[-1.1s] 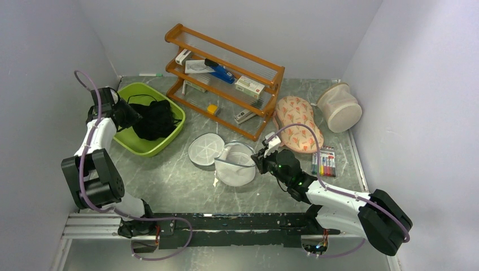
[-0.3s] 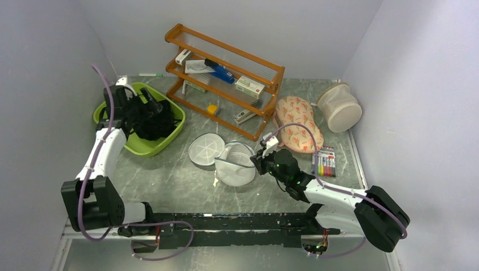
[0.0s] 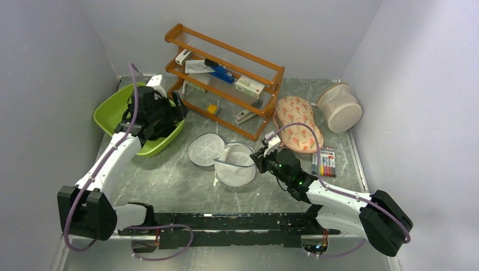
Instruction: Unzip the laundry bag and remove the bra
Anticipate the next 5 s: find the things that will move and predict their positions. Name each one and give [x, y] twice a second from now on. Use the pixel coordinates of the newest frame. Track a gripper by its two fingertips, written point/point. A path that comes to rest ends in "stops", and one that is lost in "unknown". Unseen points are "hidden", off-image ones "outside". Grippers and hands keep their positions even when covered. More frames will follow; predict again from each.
white mesh laundry bag: [224, 159] [224, 159] [224, 159] [224, 159] [224, 159] [223, 157] [222, 154] [222, 149] [225, 148] [229, 156] [232, 160]
robot's left gripper: [171, 111]/[188, 110] [190, 147]/[206, 147] [184, 166]/[198, 163] [183, 155]/[191, 153] [184, 150]/[194, 149] [189, 148]/[189, 148] [188, 132]/[188, 132] [194, 121]/[194, 121] [205, 122]/[205, 122] [225, 141]/[225, 141] [241, 164]/[241, 164]
robot's right gripper: [251, 155]/[251, 154] [251, 154]/[252, 154] [251, 154]/[252, 154] [251, 155]/[251, 155] [250, 155]/[251, 155] [250, 156]/[251, 156] [250, 157]/[251, 156] [243, 160]/[258, 151] [252, 153]/[271, 145] [263, 149]/[283, 145] [266, 148]/[286, 145]

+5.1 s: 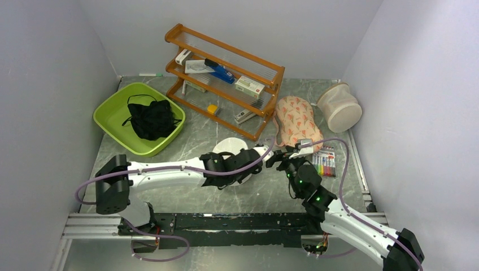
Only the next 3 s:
robot's left gripper: [243, 167]/[243, 167] [240, 172]/[240, 172] [238, 165]/[245, 171] [208, 136]/[220, 139] [177, 105]/[191, 103] [144, 72]/[167, 73] [135, 72]/[160, 75]
robot's right gripper: [266, 147]/[286, 145] [268, 148]/[287, 146] [267, 148]/[287, 147] [266, 149]/[286, 147] [261, 143]/[284, 140] [288, 104]/[315, 106] [312, 86]/[342, 91]

